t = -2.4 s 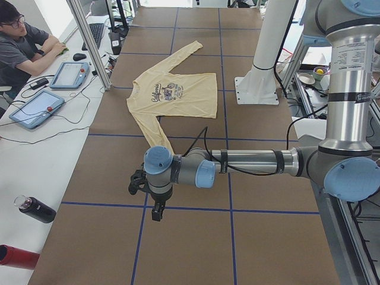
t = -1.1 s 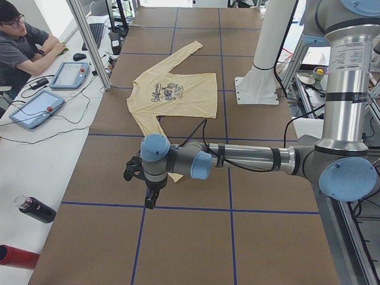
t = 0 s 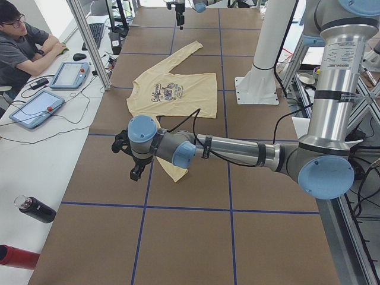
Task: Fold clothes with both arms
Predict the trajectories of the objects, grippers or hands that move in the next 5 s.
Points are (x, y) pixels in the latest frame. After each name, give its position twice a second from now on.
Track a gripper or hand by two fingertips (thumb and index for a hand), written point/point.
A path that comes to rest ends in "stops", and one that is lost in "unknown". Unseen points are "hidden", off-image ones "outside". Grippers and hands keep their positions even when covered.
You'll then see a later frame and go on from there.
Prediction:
hand on the left: (63, 45)/(66, 48) (63, 45)/(66, 48) (62, 44)/(66, 48) (45, 41)/(46, 45) (26, 37)/(24, 41) (24, 31)/(21, 32) (23, 25)/(19, 23) (22, 21)/(18, 17) (23, 20)/(19, 16) (23, 19)/(20, 15) (25, 16)/(21, 10)
robot's right gripper: (181, 32)/(178, 29) (185, 39)/(183, 35) (192, 41)/(191, 37) (196, 43)/(194, 38) (197, 44)/(195, 40) (197, 44)/(196, 41) (198, 44)/(197, 41) (197, 43)/(197, 43) (195, 40)/(195, 40) (187, 40)/(187, 40) (171, 49)/(171, 49)

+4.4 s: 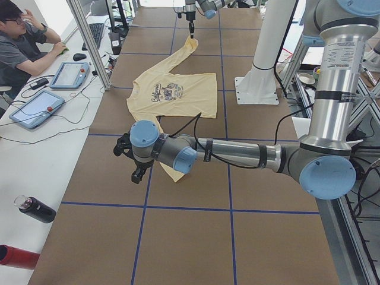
hand on the left: (23, 20)/(20, 16) (24, 16)/(21, 11) (26, 12)/(22, 6) (27, 11)/(23, 4) (27, 17)/(24, 13) (27, 22)/(24, 23) (27, 27)/(24, 31) stops
robot's left gripper: (140, 179)/(150, 161) (140, 181)/(150, 163) (139, 182)/(150, 164) (139, 183)/(150, 165) (140, 184)/(150, 166) (140, 185)/(150, 167) (141, 187)/(151, 169) (141, 189)/(151, 170) (142, 194)/(151, 175) stops
robot's right gripper: (189, 39)/(189, 39) (172, 48)/(172, 48) (160, 54)/(160, 54) (152, 62)/(152, 62) (148, 71)/(148, 71) (144, 79)/(144, 79) (137, 80)/(137, 80) (139, 86)/(139, 86) (140, 90)/(140, 90) (140, 93)/(140, 93) (144, 97)/(144, 97)

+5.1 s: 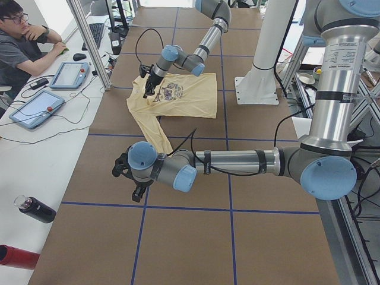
robot's left gripper: (140, 196)/(150, 177) (139, 196)/(149, 177) (139, 196)/(148, 176) (138, 192)/(146, 172) (145, 189)/(150, 168) (160, 179)/(162, 160) (164, 175)/(164, 157) (168, 177)/(167, 160) (170, 181)/(169, 164) (173, 181)/(172, 164) (175, 183)/(175, 166)
robot's right gripper: (144, 97)/(144, 97) (142, 97)/(142, 96) (142, 98)/(140, 90) (142, 92)/(141, 84) (152, 80)/(152, 73) (164, 66)/(165, 60) (172, 53)/(174, 49) (175, 47)/(177, 43) stops

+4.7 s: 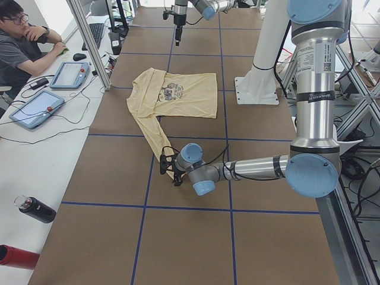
robot's left gripper: (174, 181)/(173, 165) (176, 184)/(175, 167) (176, 183)/(176, 167) (177, 182)/(177, 168) (176, 177)/(176, 170) (176, 171)/(176, 170) (178, 162)/(178, 162) (168, 141)/(168, 140) (161, 110)/(161, 109) (164, 86)/(164, 86) (170, 74)/(170, 73)
robot's right gripper: (177, 46)/(179, 41) (178, 45)/(180, 41) (178, 45)/(180, 41) (178, 45)/(180, 41) (178, 45)/(180, 41) (178, 45)/(180, 41) (178, 44)/(180, 40) (179, 42)/(181, 38) (179, 40)/(182, 36) (181, 35)/(184, 32) (182, 32)/(185, 28)

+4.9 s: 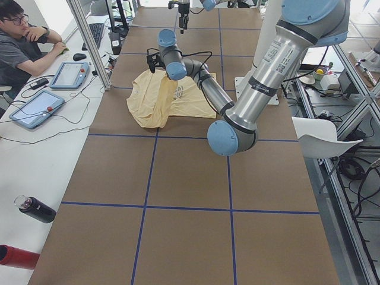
robot's left gripper: (169, 77)/(169, 76) (168, 69)/(168, 69) (168, 66)/(168, 65) (170, 65)/(169, 65) (170, 62)/(170, 62) (171, 60)/(171, 60) (168, 58)/(168, 58) (165, 57)/(165, 57) (162, 57)/(162, 56) (166, 59)/(166, 59) (168, 62)/(167, 62)

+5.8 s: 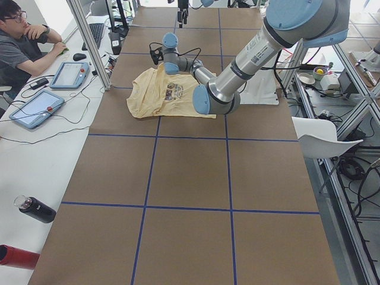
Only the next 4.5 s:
passer-by's hand: outside outside outside outside outside outside (377, 239)/(364, 232) (375, 178)/(358, 174) (372, 118)/(352, 117) (371, 116)/(352, 118)
robot's left gripper: (166, 64)/(166, 63) (169, 66)/(169, 65) (169, 68)/(169, 67) (171, 69)/(169, 63) (174, 70)/(170, 57) (182, 71)/(177, 58) (190, 82)/(186, 68) (193, 98)/(190, 83) (194, 103)/(191, 88) (195, 103)/(191, 88)
robot's right gripper: (181, 28)/(185, 24) (181, 28)/(185, 24) (181, 28)/(185, 24) (181, 28)/(185, 24) (181, 28)/(185, 24) (183, 32)/(186, 28) (190, 42)/(193, 39) (201, 56)/(203, 53) (210, 68)/(211, 64) (215, 72)/(215, 68)

